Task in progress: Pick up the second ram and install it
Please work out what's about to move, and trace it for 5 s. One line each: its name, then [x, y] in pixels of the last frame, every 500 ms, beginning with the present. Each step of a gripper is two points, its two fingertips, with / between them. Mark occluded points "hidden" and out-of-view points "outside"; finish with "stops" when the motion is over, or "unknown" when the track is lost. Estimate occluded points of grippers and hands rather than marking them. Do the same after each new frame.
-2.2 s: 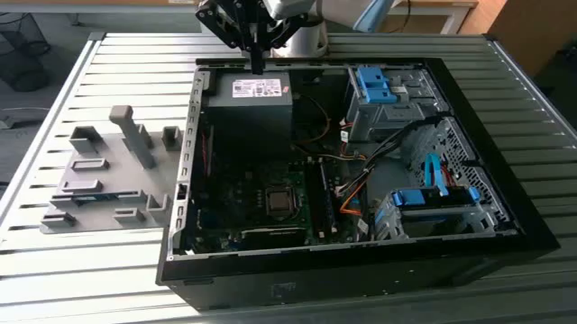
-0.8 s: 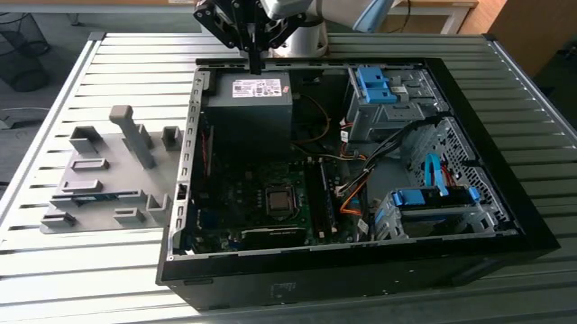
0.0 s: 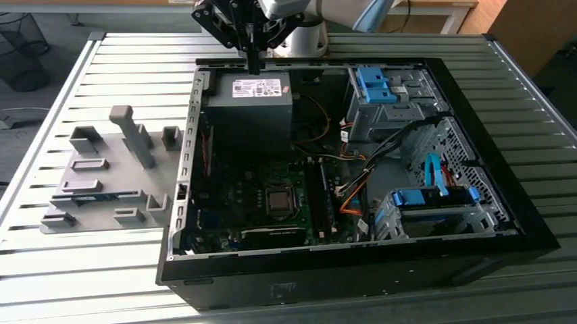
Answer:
gripper: [256, 75]/[255, 75] [255, 75]/[254, 75] [254, 75]/[254, 75] [253, 75]/[253, 75] [252, 75]/[252, 75] [251, 75]/[251, 75] [250, 75]/[250, 75] [249, 76]/[249, 75] [248, 76]/[248, 76] [246, 76]/[246, 76] [243, 76]/[242, 76]

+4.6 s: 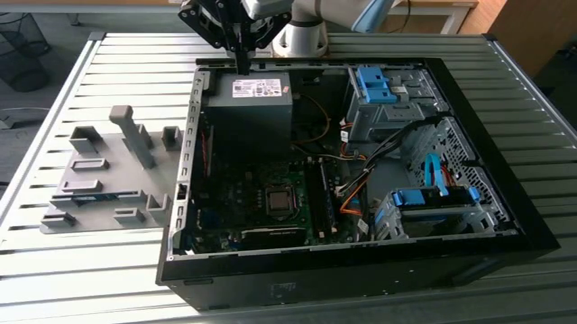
gripper: [245, 76]/[245, 76] [242, 76]/[242, 76] [238, 76]/[238, 76] [235, 76]/[234, 76] [231, 76]/[231, 76] [228, 76]/[228, 76] [225, 76]/[225, 76] [224, 76]/[223, 76] [223, 76]/[223, 76] [220, 76]/[220, 76] [217, 76]/[217, 76]

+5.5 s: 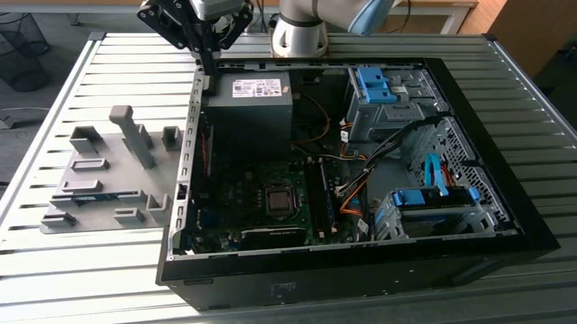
gripper: [214, 76]/[214, 76] [211, 76]/[211, 76] [208, 76]/[207, 76] [205, 77]/[204, 77] [202, 77]/[201, 77] [199, 77]/[199, 77] [196, 77]/[196, 77] [193, 77]/[193, 77] [191, 77]/[190, 77] [188, 77]/[187, 77] [184, 77]/[184, 77]

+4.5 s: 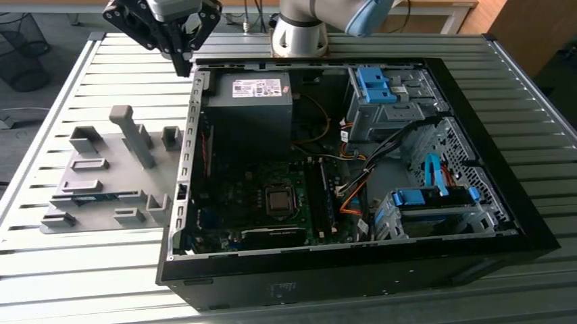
gripper: [188, 77]/[187, 77] [184, 77]/[184, 77] [181, 77]/[181, 77] [178, 77]/[178, 77] [175, 77]/[174, 77] [171, 77]/[171, 77] [167, 77]/[166, 77] [162, 78]/[161, 78] [157, 78]/[157, 78] [150, 78]/[150, 78] [140, 82]/[140, 82]

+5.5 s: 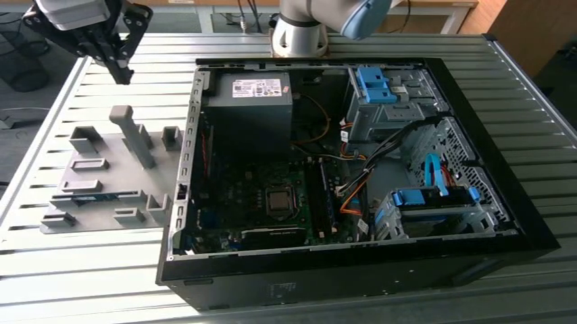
gripper: [128, 84]/[128, 84] [111, 85]/[110, 85] [93, 86]/[93, 86] [80, 88]/[79, 88] [65, 89]/[65, 89] [57, 89]/[56, 89] stops

